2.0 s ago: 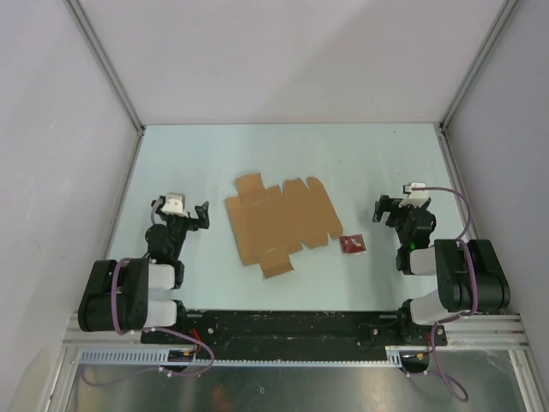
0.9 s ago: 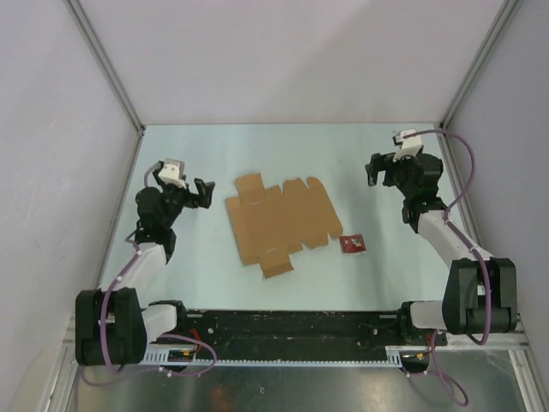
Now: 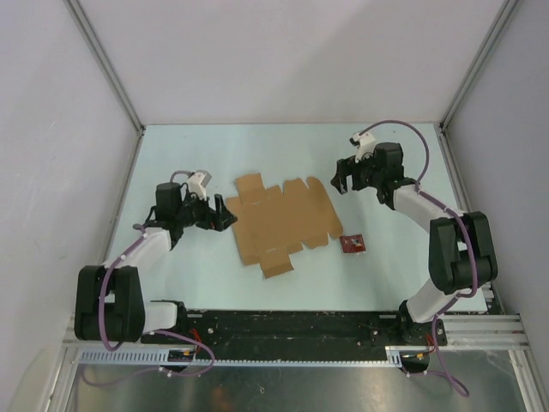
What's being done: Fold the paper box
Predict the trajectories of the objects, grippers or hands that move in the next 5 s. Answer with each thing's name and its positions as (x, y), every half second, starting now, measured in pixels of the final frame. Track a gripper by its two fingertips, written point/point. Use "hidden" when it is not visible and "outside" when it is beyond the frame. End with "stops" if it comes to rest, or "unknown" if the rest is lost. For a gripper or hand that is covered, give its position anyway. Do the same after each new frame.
flat brown cardboard box blank: (281, 222) (281, 222) (281, 222) (281, 222) (285, 221) (288, 221) (283, 218) (274, 209) (273, 211) (271, 224) (269, 236)
robot's left gripper: (217, 213)/(236, 218) (225, 224)/(239, 226) (228, 225)/(241, 224) (232, 222)/(243, 221) (236, 220)/(244, 219) (240, 219)/(241, 219) (237, 212)/(237, 212) (231, 195)/(231, 195) (239, 189)/(239, 189) (253, 191)/(253, 191) (267, 191)/(267, 191)
robot's right gripper: (332, 182)/(351, 173) (322, 192)/(337, 183) (320, 199)/(330, 193) (317, 201)/(327, 194) (316, 200)/(325, 194) (316, 201)/(324, 194) (315, 201)/(324, 195) (315, 205)/(324, 198) (315, 205)/(324, 197) (326, 199)/(335, 188) (329, 208)/(334, 195)

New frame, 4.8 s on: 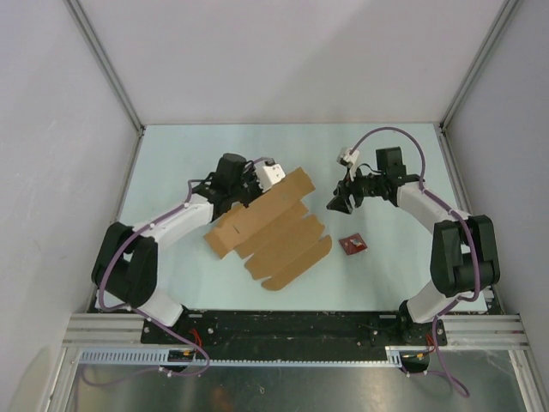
flat brown cardboard box blank: (270, 232) (267, 246) (266, 251) (266, 251) (266, 251) (266, 251) (266, 251) (266, 251) (265, 249) (267, 237) (276, 238)
robot's left gripper: (260, 190)/(260, 190) (274, 206)/(274, 208) (266, 194)/(271, 213) (228, 197)/(240, 213) (226, 198)/(238, 214) (227, 198)/(239, 214) (228, 199)/(240, 215) (227, 199)/(240, 215) (227, 199)/(240, 215) (223, 191)/(238, 206) (223, 180)/(241, 195)
robot's right gripper: (327, 206)/(334, 193) (334, 211)/(339, 196) (328, 209)/(332, 190) (309, 182)/(310, 167) (288, 205)/(287, 191) (283, 207)/(283, 194) (279, 212)/(279, 198) (277, 216)/(276, 205) (274, 215)/(274, 211) (285, 201)/(285, 201) (300, 204)/(300, 204)

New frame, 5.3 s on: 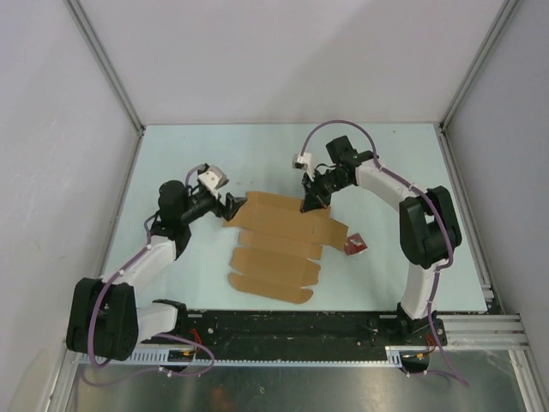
flat brown cardboard box blank: (280, 245) (279, 245) (276, 244) (273, 241) (271, 238) (272, 238) (276, 237) (279, 239) (281, 237) (279, 228) (278, 223)
robot's left gripper: (229, 181)/(246, 198) (238, 189)/(250, 202) (245, 195)/(250, 200) (253, 193)/(254, 194) (251, 193)/(253, 195) (252, 195)/(257, 198) (221, 178)/(231, 184) (214, 182)/(224, 187) (211, 184)/(220, 188) (222, 189)/(230, 194) (238, 203)/(246, 209)
robot's right gripper: (301, 211)/(301, 211) (300, 210)/(300, 210) (297, 209)/(297, 209) (296, 205)/(296, 205) (294, 204)/(294, 204) (293, 205)/(293, 205) (299, 205)/(299, 205) (303, 206)/(303, 206) (305, 204)/(305, 204) (304, 197)/(304, 197) (303, 195)/(303, 195)

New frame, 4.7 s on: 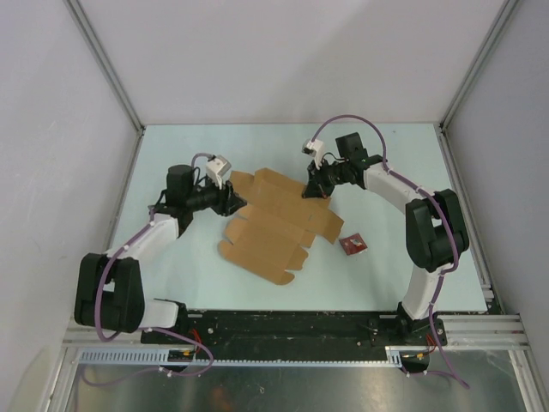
robot's left gripper: (238, 195)/(246, 202) (236, 201)/(246, 206) (239, 199)/(250, 205) (240, 201)/(248, 206) (245, 205)/(249, 208) (252, 209)/(253, 210) (251, 207)/(252, 208) (255, 203)/(257, 205) (255, 205)/(257, 208) (257, 207)/(260, 211) (256, 199)/(263, 208)

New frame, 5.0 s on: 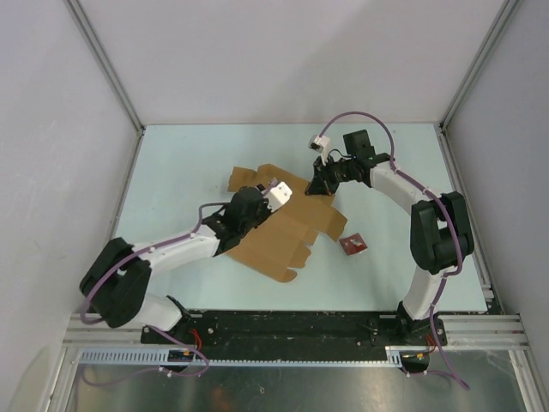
flat brown cardboard box blank: (281, 221) (281, 221) (281, 221) (281, 221) (281, 221) (285, 217) (286, 213) (288, 212) (288, 216) stops
robot's left gripper: (255, 198)/(263, 207) (208, 179)/(230, 191) (173, 195)/(202, 198) (177, 198)/(205, 199) (177, 198)/(205, 199) (177, 197)/(205, 199) (177, 197)/(205, 198) (177, 197)/(205, 198) (178, 197)/(206, 198) (178, 184)/(208, 186) (188, 184)/(214, 181)
robot's right gripper: (307, 192)/(307, 192) (307, 192)/(307, 192) (307, 192)/(307, 192) (307, 192)/(307, 192) (307, 192)/(307, 192) (311, 190)/(311, 190) (312, 187)/(312, 187) (315, 188)/(315, 188) (317, 194)/(317, 194) (317, 193)/(317, 193) (322, 194)/(322, 194)

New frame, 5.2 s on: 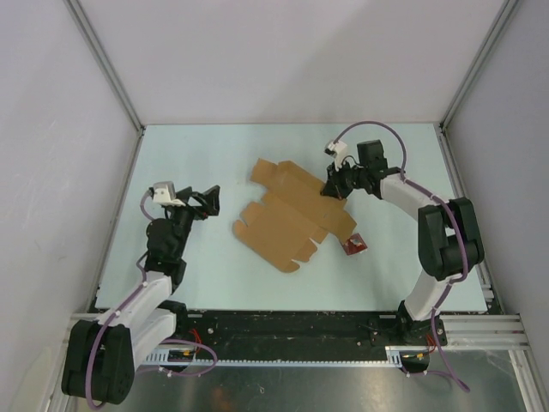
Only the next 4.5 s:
flat brown cardboard box blank: (293, 214) (293, 222) (294, 232) (297, 235) stops
robot's left gripper: (192, 187)/(217, 186) (198, 193)/(222, 190) (209, 191)/(233, 192) (220, 194)/(244, 196) (229, 192)/(249, 194) (229, 189)/(249, 192) (226, 192)/(248, 196) (223, 194)/(246, 198) (221, 195)/(243, 199) (211, 193)/(233, 194)
robot's right gripper: (321, 193)/(321, 193) (322, 198)/(322, 198) (317, 206)/(317, 206) (322, 205)/(322, 205) (324, 201)/(325, 199) (322, 201)/(325, 193) (320, 191)/(323, 183) (320, 194)/(325, 183) (320, 196)/(323, 188) (318, 198)/(321, 190)

